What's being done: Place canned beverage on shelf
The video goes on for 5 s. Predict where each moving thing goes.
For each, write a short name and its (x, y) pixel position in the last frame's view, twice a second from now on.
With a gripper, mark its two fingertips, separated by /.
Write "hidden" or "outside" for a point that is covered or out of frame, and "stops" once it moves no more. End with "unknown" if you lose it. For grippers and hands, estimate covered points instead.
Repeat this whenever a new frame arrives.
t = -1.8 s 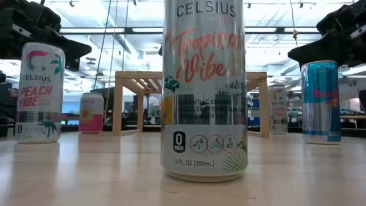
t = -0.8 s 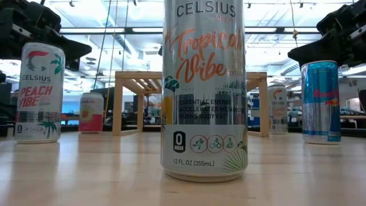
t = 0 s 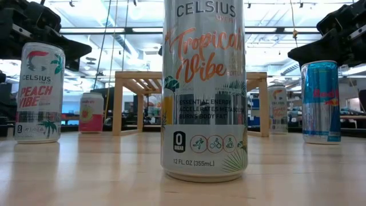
robot's right gripper: (292, 54)/(289, 56) (292, 54)/(289, 56) (292, 54)/(289, 56) (292, 54)/(289, 56) (292, 54)/(289, 56) (291, 50)/(288, 53) (291, 22)/(288, 25) (287, 19)/(285, 23) (287, 19)/(285, 22) (288, 15)/(286, 19) (290, 12)/(285, 18)

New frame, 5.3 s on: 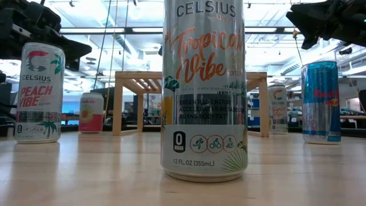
robot's right gripper: (291, 10)/(286, 16) (291, 8)/(286, 15) (292, 6)/(287, 13) (292, 6)/(285, 16) (289, 9)/(282, 27) outside/(286, 16) outside/(283, 17) outside/(287, 15) (303, 23)/(290, 48) (321, 23)/(299, 55) (341, 47)/(317, 71)

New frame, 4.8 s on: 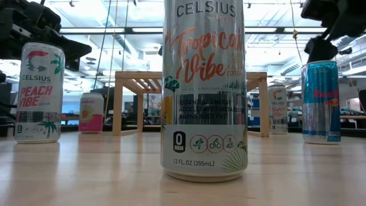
blue and silver Red Bull can: (321, 102) (321, 102) (321, 102) (321, 102) (321, 102) (318, 102) (315, 101) (313, 101) (289, 60) (263, 46) (239, 36)
robot's right gripper: (334, 40)/(311, 66) (334, 62)/(312, 79) (336, 67)/(315, 85) (336, 78)/(318, 93) (337, 83)/(318, 97) (330, 78)/(313, 94) (327, 92)/(314, 100) (319, 90)/(309, 97) (293, 47)/(287, 57) (263, 28)/(262, 36) (245, 32)/(247, 36)

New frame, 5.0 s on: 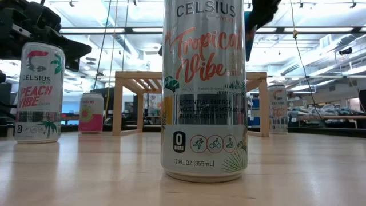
robot's right gripper: (245, 32)/(247, 36) (234, 39)/(236, 43) (234, 45)/(236, 50) (232, 54)/(234, 58) (228, 56)/(230, 60) (230, 57)/(233, 61) stops

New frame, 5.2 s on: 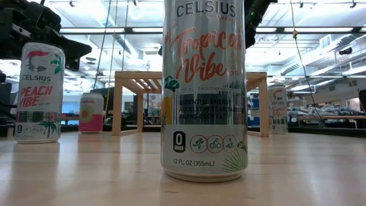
robot's left gripper: (90, 50)/(90, 50) (90, 50)/(90, 50) (90, 50)/(90, 50) (90, 50)/(90, 50) (90, 50)/(90, 50) (90, 50)/(90, 50) (91, 41)/(91, 41) (91, 38)/(91, 38) (89, 36)/(89, 36) (90, 37)/(87, 34) (94, 39)/(83, 32)
robot's right gripper: (231, 50)/(235, 56) (232, 45)/(235, 51) (232, 42)/(236, 47) (242, 23)/(246, 30) (254, 5)/(257, 17) outside/(262, 5) outside outside/(267, 1) stops

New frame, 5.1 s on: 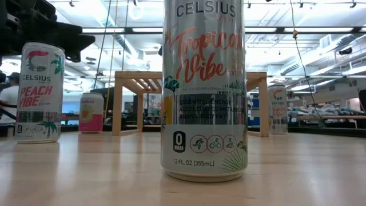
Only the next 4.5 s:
robot's left gripper: (94, 40)/(82, 32) (95, 39)/(82, 26) (94, 36)/(81, 23) (89, 19)/(69, 3) (86, 24)/(67, 8) (83, 22)/(63, 4) (83, 22)/(64, 3) (89, 24)/(71, 10) (90, 23)/(73, 9) (92, 25)/(77, 10)

